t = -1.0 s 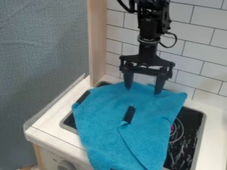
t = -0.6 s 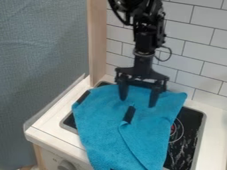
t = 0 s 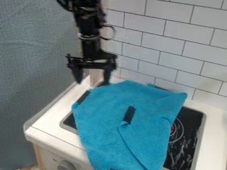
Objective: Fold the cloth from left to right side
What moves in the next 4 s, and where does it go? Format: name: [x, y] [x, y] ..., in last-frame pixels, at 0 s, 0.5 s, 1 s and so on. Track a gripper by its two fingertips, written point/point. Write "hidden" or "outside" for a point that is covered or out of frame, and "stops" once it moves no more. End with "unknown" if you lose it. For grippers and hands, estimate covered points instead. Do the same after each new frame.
blue cloth: [126, 123] [126, 123] [126, 123] [126, 123] [126, 122] [128, 122] [130, 122] [136, 126] [140, 129]
black robot gripper: [79, 84]/[106, 86] [68, 93]/[93, 96] [68, 100]/[91, 104] [73, 101]/[87, 104] [77, 102]/[82, 103] [90, 93]/[94, 94] [102, 85]/[107, 86] [131, 88]/[136, 89] [154, 107]/[159, 109]

